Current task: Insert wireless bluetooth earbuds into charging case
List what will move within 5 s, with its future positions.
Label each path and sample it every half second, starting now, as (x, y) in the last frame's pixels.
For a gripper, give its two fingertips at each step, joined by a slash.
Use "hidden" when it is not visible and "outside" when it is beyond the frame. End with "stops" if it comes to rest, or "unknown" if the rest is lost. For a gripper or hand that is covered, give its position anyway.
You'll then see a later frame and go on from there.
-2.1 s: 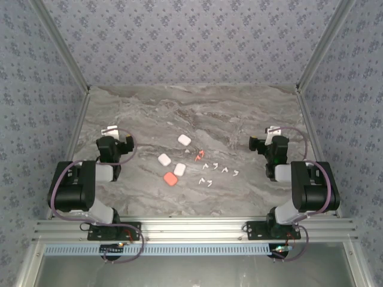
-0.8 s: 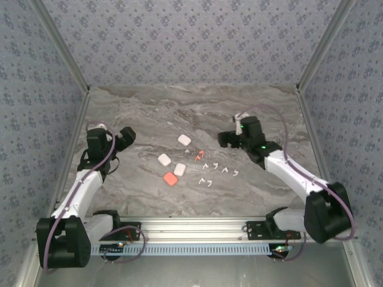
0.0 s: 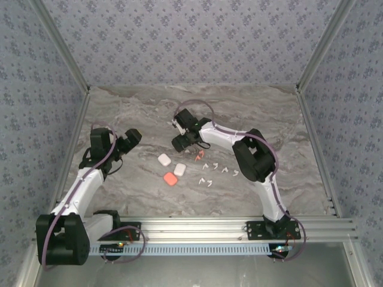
white charging case: hidden hidden hidden (202, 135) (203, 135) (203, 134) (203, 132) (203, 131) (200, 129) (197, 126) (201, 129)
robot's left gripper: (124, 145)/(137, 133) (124, 145)/(137, 132) (130, 140)/(143, 129) (172, 127)/(180, 125) (195, 131)/(201, 130) (201, 131)/(206, 131) (202, 133)/(206, 134) (203, 134)/(205, 134) (196, 127)/(197, 128) (194, 124)/(196, 126) (199, 128)/(201, 130)
robot's right gripper: (178, 144)/(192, 134) (179, 144)/(189, 137) (187, 146)/(193, 140) (200, 139)/(207, 131) (205, 140)/(211, 131) (203, 141)/(209, 131) (203, 138)/(209, 128) (201, 139)/(208, 128) (206, 138)/(222, 119) (214, 126)/(233, 113) (211, 133)/(225, 117)

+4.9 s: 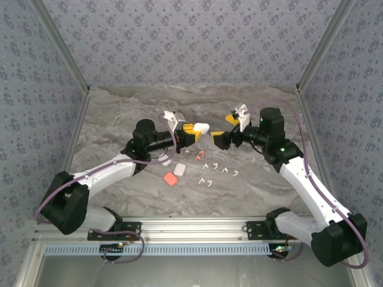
white charging case: (201, 129) (202, 129) (202, 128) (198, 128) (195, 128) (193, 128) (192, 130) (191, 130) (191, 130) (192, 132) (195, 133)
robot's left gripper: (199, 127)/(200, 130) (200, 128)/(201, 131) (200, 127)/(201, 129) (200, 128)/(202, 131) (195, 129)/(196, 132) (190, 129)/(191, 132) (189, 130)/(191, 134) (189, 131)/(191, 134) (189, 131)/(191, 134) (190, 133)/(191, 136) (193, 135)/(195, 138)
robot's right gripper: (212, 133)/(226, 118) (204, 135)/(216, 119) (205, 128)/(217, 113) (206, 122)/(218, 107) (224, 126)/(239, 123) (235, 160)/(247, 164) (234, 168)/(242, 171) (234, 170)/(241, 172) (235, 172)/(240, 173) (235, 170)/(238, 170) (226, 141)/(230, 139)

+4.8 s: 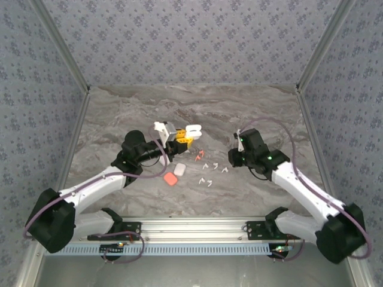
white earbud: hidden (216, 129) (205, 130) (201, 131) (201, 132) (201, 132) (200, 133) (196, 132) stops
robot's right gripper: (231, 155)/(235, 154) (218, 131)/(221, 129) (206, 131)/(209, 128) (204, 131)/(208, 128) (204, 132)/(207, 128) (201, 135)/(205, 130) (207, 127)/(222, 116) (226, 143)/(238, 146) (224, 162)/(234, 163) (223, 165)/(230, 166) (224, 168)/(230, 169)

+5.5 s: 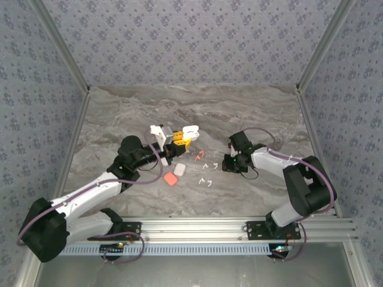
white earbud: hidden (219, 142) (211, 138) (197, 132) (192, 133) (191, 133) (192, 134) (192, 135) (192, 135) (193, 135) hidden
robot's right gripper: (224, 168)/(228, 168) (222, 150)/(226, 150) (211, 130)/(214, 128) (196, 129)/(199, 125) (193, 131)/(195, 127) (193, 132)/(195, 129) (192, 133)/(195, 130) (191, 139)/(198, 129) (203, 133)/(217, 122) (191, 139)/(200, 130) (194, 140)/(202, 128)

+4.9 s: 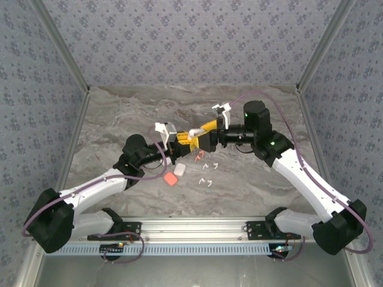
white charging case: (195, 135) (191, 133) (186, 132) (184, 133) (183, 135) stops
robot's left gripper: (194, 135)/(195, 138) (193, 135)/(195, 138) (183, 132)/(185, 133) (181, 135)/(183, 134) (182, 135)/(184, 134) (178, 137)/(185, 134) (163, 121)/(175, 117) (136, 132)/(152, 127) (118, 147)/(138, 142) (117, 153)/(137, 147) (118, 153)/(137, 147)
robot's right gripper: (193, 139)/(201, 129) (198, 137)/(210, 126) (230, 138)/(251, 141) (233, 142)/(253, 146) (232, 142)/(252, 146) (232, 142)/(252, 147) (229, 145)/(249, 148) (201, 154)/(221, 153) (175, 162)/(191, 160) (174, 165)/(188, 164) (177, 170)/(190, 168)

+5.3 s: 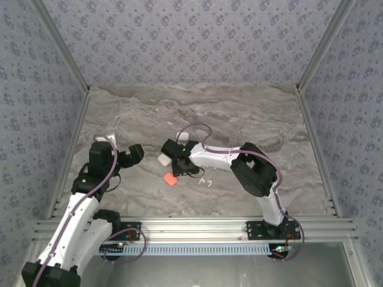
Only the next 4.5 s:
white charging case: hidden (182, 156) (184, 146) (185, 140) (184, 139) (184, 139) (183, 134) (181, 129) stops
robot's left gripper: (118, 153)/(138, 146) (125, 152)/(143, 147) (146, 134)/(157, 134) (170, 134)/(177, 137) (181, 137)/(186, 140) (183, 136)/(185, 137) (182, 136)/(184, 137) (176, 128)/(177, 129) stops
robot's right gripper: (179, 172)/(190, 170) (183, 168)/(192, 164) (187, 149)/(194, 141) (187, 145)/(193, 135) (185, 144)/(191, 134) (185, 144)/(190, 134) (187, 148)/(202, 126) (200, 141)/(214, 127) (190, 131)/(202, 117) (186, 126)/(198, 113)

